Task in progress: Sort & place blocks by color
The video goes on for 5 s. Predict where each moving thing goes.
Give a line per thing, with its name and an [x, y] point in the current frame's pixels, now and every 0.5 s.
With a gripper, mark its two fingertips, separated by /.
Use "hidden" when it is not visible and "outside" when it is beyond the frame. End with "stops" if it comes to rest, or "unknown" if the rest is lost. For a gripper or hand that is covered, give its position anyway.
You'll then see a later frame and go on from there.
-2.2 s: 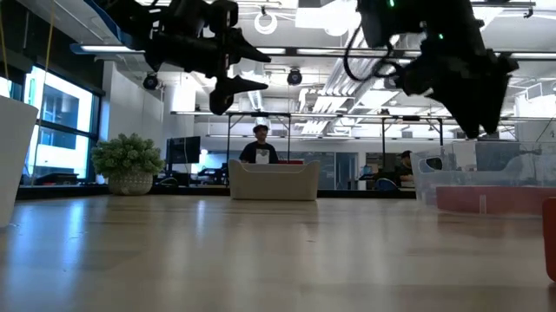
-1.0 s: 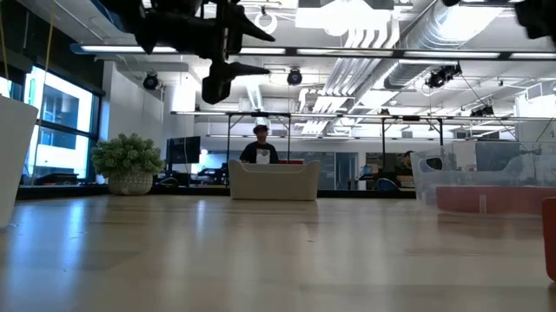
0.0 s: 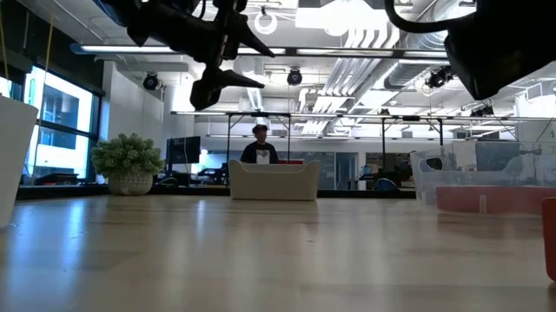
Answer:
flat green block: hidden hidden hidden [485, 150] [364, 122] [313, 105] [295, 101] [278, 96] [273, 104] stops
robot's left gripper: [266, 86]/[276, 60] [264, 89]/[275, 63] [264, 89]/[274, 64] [259, 90]/[268, 65] [254, 96]/[263, 73] [254, 97]/[263, 75] [257, 96]/[267, 75] [259, 100]/[269, 79] [260, 113]/[272, 92] [269, 112]/[276, 99] [272, 107]/[273, 104]
robot's right gripper: outside outside outside [506, 141]/[505, 145] [365, 132]/[368, 135] [313, 100]/[315, 102] [300, 95]/[302, 97] [280, 100]/[283, 101] [275, 108]/[277, 110] stops

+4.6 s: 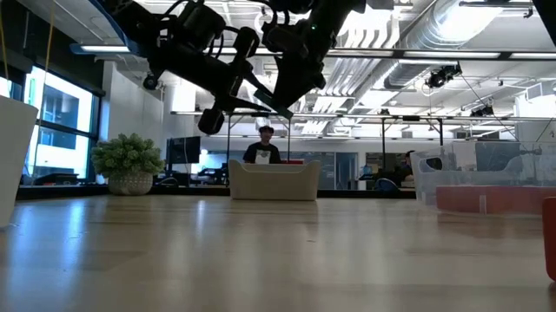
flat green block: [273, 104] [274, 106] [274, 107] [264, 112] [259, 130] [263, 150] [268, 163] [265, 168] hidden hidden hidden
robot's left gripper: [270, 110]/[275, 100] [272, 107]/[274, 104] [271, 107]/[273, 104] [262, 112]/[263, 109] [253, 116]/[255, 114] [262, 147]/[264, 145] [267, 155]/[270, 154] [266, 156]/[271, 153] [272, 141]/[278, 135] [258, 100]/[264, 93] [252, 71]/[258, 60]
robot's right gripper: [275, 108]/[277, 110] [276, 110]/[279, 111] [272, 108]/[280, 112] [276, 100]/[291, 109] [277, 97]/[293, 107] [281, 100]/[297, 109] [283, 101]/[298, 110] [289, 104]/[304, 113] [287, 94]/[305, 107] [312, 72]/[324, 93] [348, 44]/[339, 73]

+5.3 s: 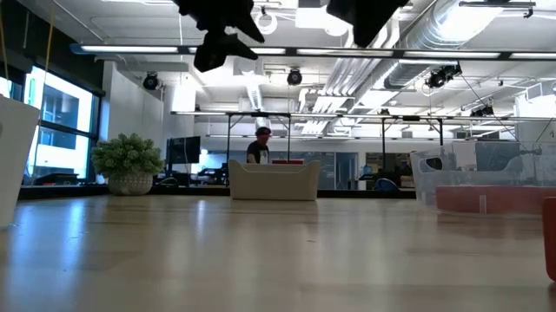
red cube block: [554, 240] [554, 240] [554, 240] [553, 240] [549, 237] [544, 232] [512, 199] [426, 139] [407, 111] [439, 113] [452, 115]
robot's left gripper: [257, 60]/[263, 47] [260, 44]/[266, 28] [259, 36]/[266, 19] [259, 36]/[266, 18] [259, 36]/[266, 19] [260, 40]/[266, 24] [260, 41]/[266, 25] [260, 52]/[267, 40] [262, 60]/[268, 51] [258, 67]/[263, 62] [256, 70]/[260, 65]
robot's right gripper: [389, 15]/[360, 50] outside outside/[477, 57] outside/[517, 161] outside/[530, 215] outside [549, 180]/[502, 181] [423, 133]/[411, 133] [402, 108]/[402, 106] [432, 112]/[439, 109] [446, 114]/[458, 112]

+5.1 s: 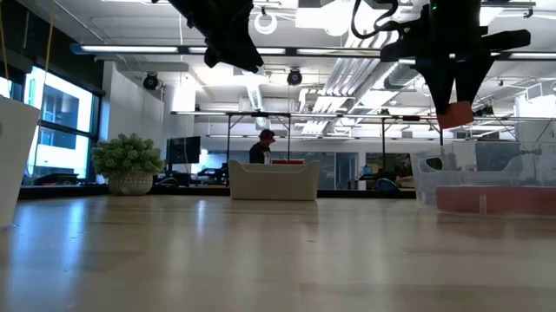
red cube block: [454, 115] [475, 147] [500, 183] [499, 186] stops
robot's right gripper: [446, 114]/[459, 112] [465, 143]/[479, 140] [486, 183]/[500, 179] [477, 187]/[502, 181] [444, 145]/[465, 139] [428, 150]/[434, 146] [427, 154]/[420, 156] [438, 175]/[425, 174] [439, 188]/[422, 189] [447, 198]/[430, 199] [440, 205]/[431, 204]

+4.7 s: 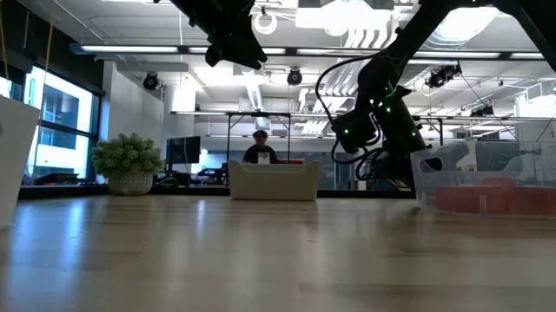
red cube block: [498, 189] [498, 189] [488, 189] stops
flat red block: hidden hidden [415, 191] [374, 147] [349, 120] hidden hidden hidden hidden hidden hidden
robot's left gripper: [259, 67]/[264, 61] [259, 67]/[264, 61] [262, 64]/[266, 57] [258, 67]/[262, 60] [256, 66]/[260, 56] [259, 42]/[259, 28] outside outside outside outside outside
robot's right gripper: [449, 202]/[431, 202] [438, 204]/[432, 204] [425, 196]/[422, 196] [380, 160]/[380, 160] [330, 104]/[332, 105] [301, 43]/[301, 47] outside outside outside outside outside

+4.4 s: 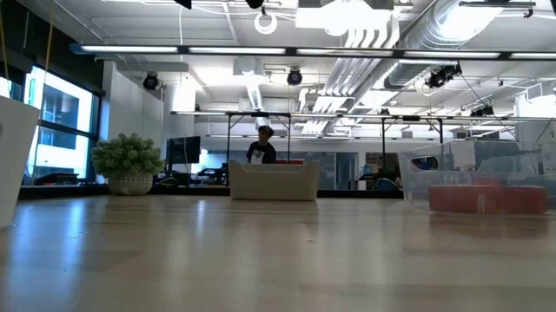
flat red block: hidden hidden hidden hidden [178, 7] [76, 8] hidden hidden hidden hidden hidden
robot's left gripper: outside outside outside outside [217, 40]/[217, 35] [94, 25]/[92, 17] outside outside outside [102, 31]/[99, 4] outside

